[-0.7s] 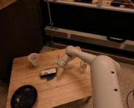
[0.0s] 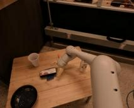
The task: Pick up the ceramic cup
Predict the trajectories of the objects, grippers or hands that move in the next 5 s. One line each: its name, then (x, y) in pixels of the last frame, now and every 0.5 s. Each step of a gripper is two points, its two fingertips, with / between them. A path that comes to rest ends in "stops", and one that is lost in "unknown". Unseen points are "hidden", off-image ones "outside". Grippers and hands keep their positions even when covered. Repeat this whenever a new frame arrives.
robot's right gripper: (56, 76)/(50, 66) (56, 76)/(50, 66) (56, 76)/(50, 66) (56, 76)/(50, 66) (56, 75)/(50, 64) (56, 72)/(49, 60) (54, 70)/(46, 58) (41, 62)/(30, 52) (36, 59)/(24, 51) (42, 60)/(30, 52) (45, 62)/(33, 54)

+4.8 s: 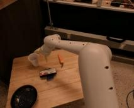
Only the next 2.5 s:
white plastic cup: (34, 59) (34, 59) (34, 59) (34, 59) (33, 60) (32, 56)
robot's right gripper: (45, 61)/(34, 53) (43, 62)/(32, 55) (41, 62)/(32, 57) (39, 63)/(31, 59) (35, 62)/(34, 61) (36, 58)/(35, 58)

